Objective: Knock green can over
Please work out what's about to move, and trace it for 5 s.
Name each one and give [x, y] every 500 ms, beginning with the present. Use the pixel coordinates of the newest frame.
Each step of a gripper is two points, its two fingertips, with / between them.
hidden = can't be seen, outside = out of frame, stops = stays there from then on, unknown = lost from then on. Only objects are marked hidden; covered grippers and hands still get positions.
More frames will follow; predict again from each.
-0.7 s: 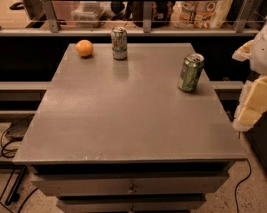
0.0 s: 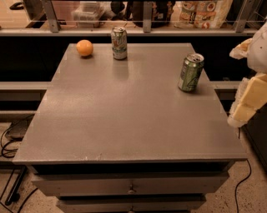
green soda can: [191, 72] [191, 72] [191, 72] [191, 72] [191, 72] [191, 72] [191, 72] [191, 72] [185, 72] [174, 72] [164, 74]
robot gripper with yellow fingers: [233, 122]/[232, 55] [220, 111]/[226, 50] [208, 99]/[220, 45] [209, 91]/[225, 40] [204, 87]/[223, 40] [197, 86]/[218, 42] [187, 85]/[207, 47] [181, 84]/[197, 55] [173, 80]/[184, 58] [163, 77]/[170, 61] [155, 82]/[157, 64]

